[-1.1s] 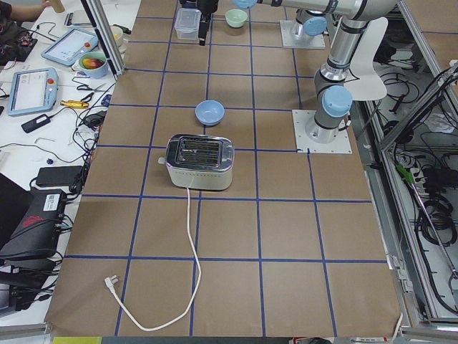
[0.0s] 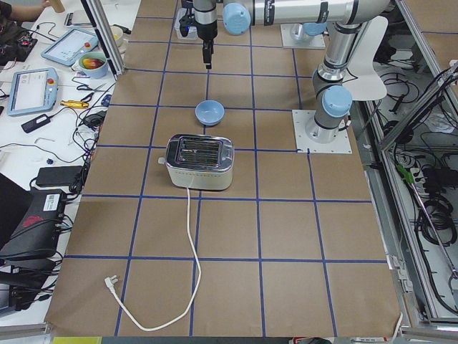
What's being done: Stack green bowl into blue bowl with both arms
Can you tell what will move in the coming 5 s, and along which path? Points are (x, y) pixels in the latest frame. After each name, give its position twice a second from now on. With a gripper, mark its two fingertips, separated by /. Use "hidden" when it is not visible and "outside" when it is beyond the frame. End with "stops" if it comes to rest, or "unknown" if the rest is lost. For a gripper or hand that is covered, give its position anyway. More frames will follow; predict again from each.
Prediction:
blue bowl: (210, 113) (210, 113) (210, 108) (213, 96) (215, 83) (217, 74) (216, 71) stops
left gripper: (208, 69)/(208, 62) (212, 94)/(212, 88) (214, 106)/(214, 100) (216, 92)/(216, 88) (217, 79)/(217, 75) (216, 67)/(216, 65) (208, 61)/(209, 57) (205, 55)/(205, 50) (207, 47)/(208, 42) (203, 47)/(203, 42) (197, 50)/(198, 45)

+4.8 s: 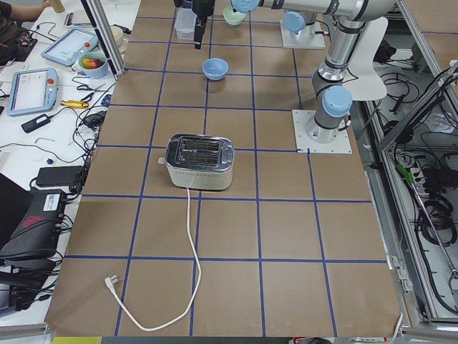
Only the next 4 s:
green bowl: (235, 15) (227, 25) (220, 37) (215, 53) (215, 66) stops
right gripper: (235, 12)/(235, 10) (229, 22)/(229, 20) (223, 34)/(223, 31) (217, 50)/(217, 46) (217, 59)/(217, 54) outside outside outside outside

